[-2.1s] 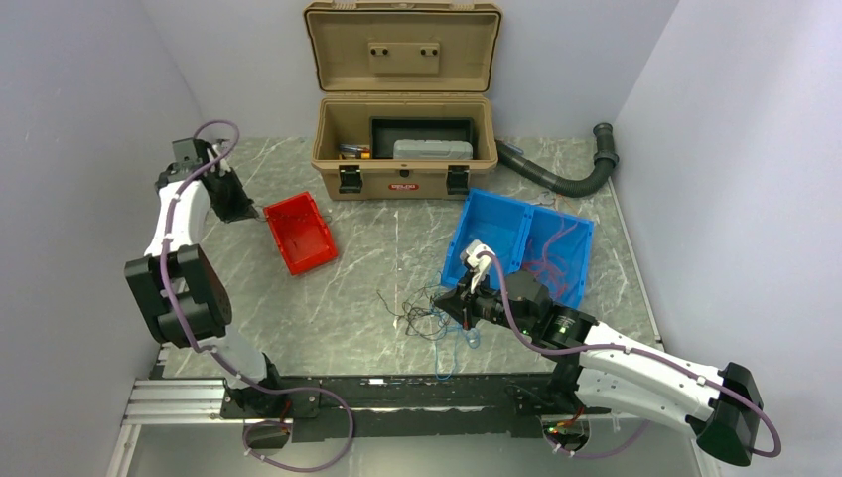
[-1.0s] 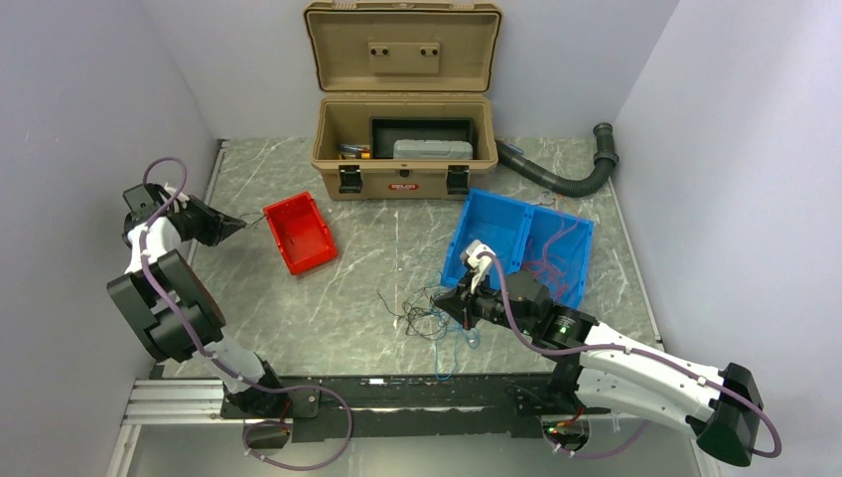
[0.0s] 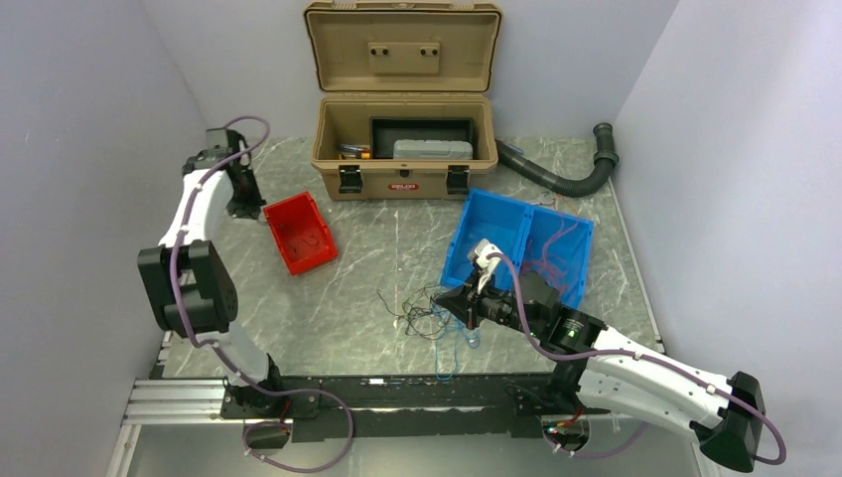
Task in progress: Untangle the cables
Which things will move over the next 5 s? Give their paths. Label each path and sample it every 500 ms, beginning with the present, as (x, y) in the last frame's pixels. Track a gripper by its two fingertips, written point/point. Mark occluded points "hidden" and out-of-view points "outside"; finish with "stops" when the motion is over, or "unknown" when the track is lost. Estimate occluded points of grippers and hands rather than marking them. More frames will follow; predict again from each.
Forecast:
thin black cable: (413, 312) (413, 312) (413, 312) (413, 312) (406, 309) (394, 306) stops
thin black cable: (424, 319) (424, 319) (424, 319) (424, 318) (415, 314) (401, 311) stops
thin blue cable: (455, 329) (455, 329) (450, 318) (442, 307) (432, 304) (418, 304) (417, 307) (417, 313) (413, 323) stops
thin blue cable: (446, 341) (446, 341) (446, 341) (445, 338) (434, 333) (415, 331) (414, 331) (414, 331) (401, 337) stops
robot's left gripper: (256, 216)/(256, 216) (288, 233)/(288, 233) (276, 206)/(296, 204) (264, 222)/(304, 218) (322, 264)/(353, 262) (351, 259)/(379, 261) (358, 265)/(386, 268) (360, 272)/(387, 277) (361, 269)/(389, 278) (375, 281)/(398, 289) (387, 292)/(402, 297)
robot's right gripper: (437, 298)/(437, 298) (436, 300)/(436, 300) (431, 295)/(431, 294) (414, 288)/(414, 288) (382, 258)/(382, 258) (408, 270)/(409, 270) (416, 274)/(417, 273) (424, 292)/(425, 292) (384, 334)/(401, 315) (422, 312)/(439, 304) (421, 327)/(432, 323)

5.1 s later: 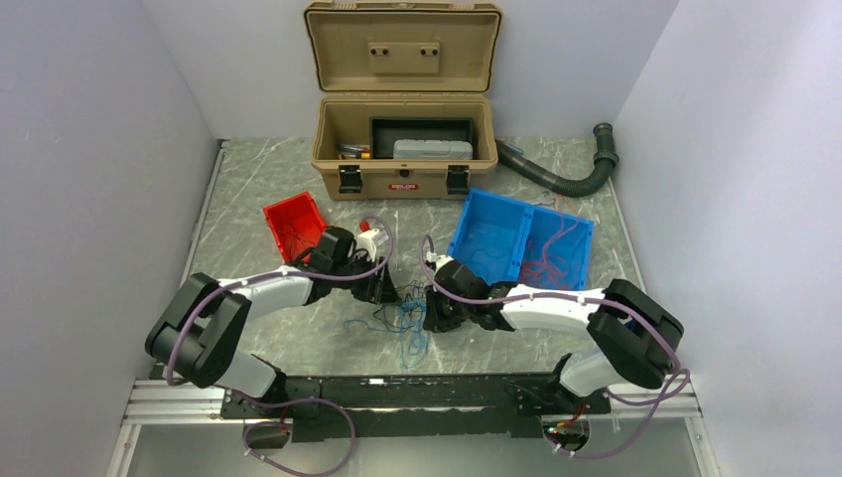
thin black cable: (393, 307) (389, 299) (357, 280) (331, 282) (305, 283) (306, 283) (313, 283) stops
thin black cable: (400, 311) (397, 303) (369, 285) (342, 287) (315, 288) (314, 289) (319, 289) stops
thin blue cable: (413, 319) (424, 306) (441, 289) (458, 280) (476, 270) (467, 234) (459, 207) (480, 236) (486, 253) stops
thin blue cable: (401, 331) (408, 316) (402, 295) (384, 296) (365, 296) stops
robot's left gripper: (391, 297)/(401, 300) (388, 288)/(388, 288) (322, 262)/(322, 262) (263, 251)/(263, 251) (262, 244)/(262, 244) (291, 243)/(291, 243) (305, 247)/(305, 247) (308, 248)/(308, 248) stops
robot's right gripper: (424, 326)/(426, 325) (445, 309)/(445, 309) (520, 265)/(521, 265) (577, 241)/(578, 241) (510, 239)/(511, 239) (482, 197)/(483, 197) (478, 161)/(478, 160) (498, 195)/(499, 195) (494, 208)/(526, 215) (440, 224)/(479, 215) (396, 288)/(429, 271)

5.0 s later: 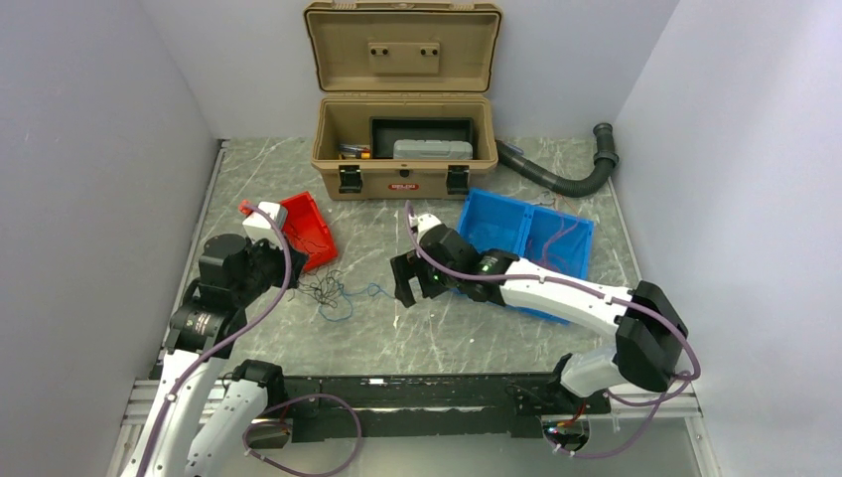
thin blue cable: (360, 296) (359, 297) (351, 298) (344, 296) (345, 293) (356, 286) (362, 287) (367, 289) (369, 287) (369, 283) (377, 273)
robot's right gripper: (397, 293)/(430, 277) (400, 302)/(434, 292) (385, 297)/(419, 292) (359, 291)/(394, 284) (361, 282)/(396, 274) (382, 273)/(383, 273) (384, 267)/(408, 261) (366, 288)/(393, 266) (356, 283)/(379, 259) (371, 277)/(373, 275) (412, 238)/(413, 238)

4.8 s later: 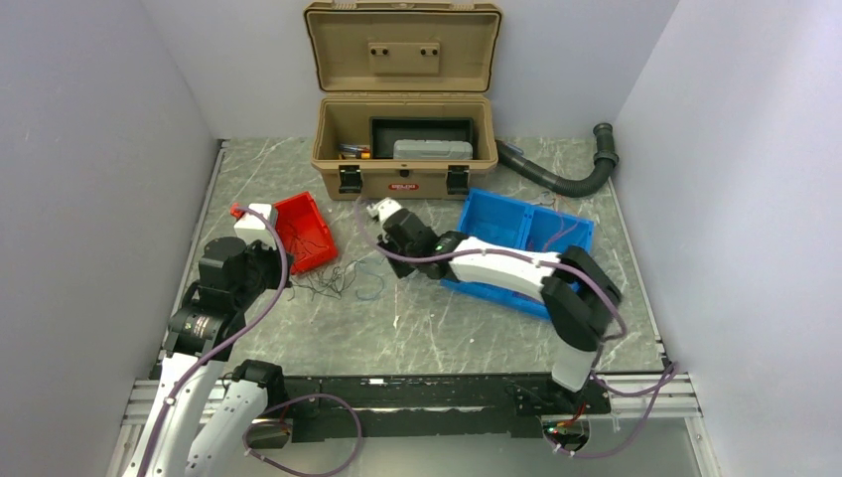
thin black cable: (318, 281) (323, 280) (327, 279) (322, 277) (304, 281) (270, 302) (274, 298) (279, 296) (299, 296) (331, 295) (368, 289)
thin black cable: (326, 283) (337, 281) (348, 278) (346, 275) (324, 281) (274, 311) (276, 310) (280, 309) (298, 308) (330, 310) (372, 318)
thin blue cable: (368, 279) (394, 260) (421, 241) (467, 207) (518, 179) (525, 205) (495, 234) (488, 249) (487, 252) (487, 253) hidden
robot's left gripper: (292, 255)/(292, 255) (287, 256)/(287, 256) (285, 259)/(285, 259) (287, 262)/(287, 262) (254, 266)/(254, 266) (266, 259)/(266, 259) (272, 257)/(272, 257) (274, 257)/(274, 257) (285, 257)/(285, 257) (343, 260)/(343, 260) (369, 262)/(369, 262)
robot's right gripper: (393, 263)/(394, 262) (460, 211)/(461, 211) (504, 192)/(505, 193) (531, 152)/(532, 153) (566, 147)/(567, 147) (543, 156)/(544, 156) (511, 190)/(512, 191) (499, 212)/(500, 212) (475, 206)/(513, 214) (420, 247)/(446, 231) (399, 288)/(416, 264)

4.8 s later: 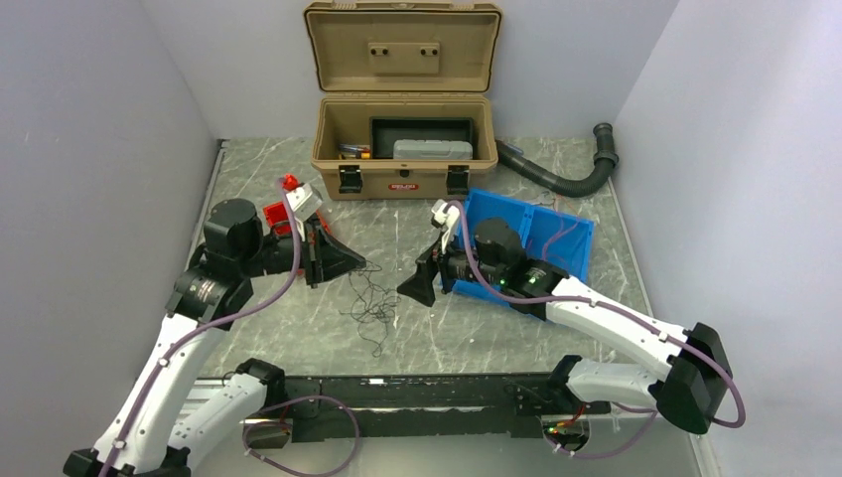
thin black cable: (368, 291) (368, 283) (368, 275) (368, 266) (300, 242) (291, 232) (283, 228) stops
robot's left gripper: (365, 261)/(365, 261) (368, 260)/(368, 260) (369, 260)/(369, 260) (346, 240)/(346, 240) (310, 230)/(310, 230) (283, 203)/(283, 203) (280, 188)/(280, 188) (285, 195)/(285, 195) (300, 225)/(300, 225) (274, 202)/(309, 194) (335, 301)/(369, 297)
robot's right gripper: (398, 288)/(415, 262) (392, 297)/(405, 270) (389, 299)/(394, 288) (406, 270)/(407, 270) (406, 273)/(428, 253) (401, 280)/(421, 258) (403, 281)/(423, 259) (402, 279)/(422, 256) (400, 278)/(421, 254) (395, 297)/(421, 273) (416, 271)/(448, 255)

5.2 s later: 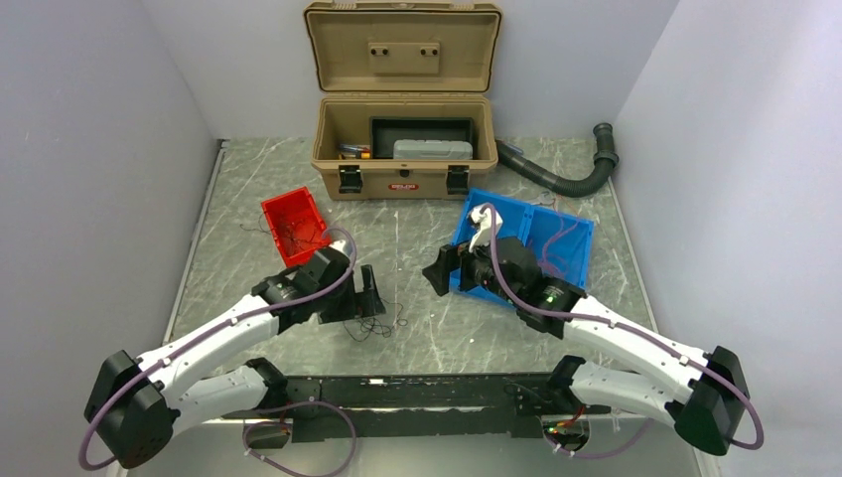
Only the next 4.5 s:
thin black cable: (367, 318) (367, 318) (367, 318) (367, 318) (367, 319) (334, 270) (313, 242) (292, 221) (297, 231) (301, 236)
robot's left gripper: (349, 314)/(383, 309) (343, 325)/(377, 315) (351, 332)/(384, 322) (358, 317)/(383, 314) (373, 312)/(373, 312) (335, 251)/(335, 251) (302, 199)/(302, 199) (275, 161)/(275, 161) (279, 167)/(279, 167) (303, 217)/(303, 217)
robot's right gripper: (424, 270)/(456, 256) (425, 274)/(458, 262) (425, 275)/(458, 262) (427, 273)/(459, 261) (436, 267)/(468, 256) (441, 262)/(473, 252) (441, 259)/(474, 250) stops

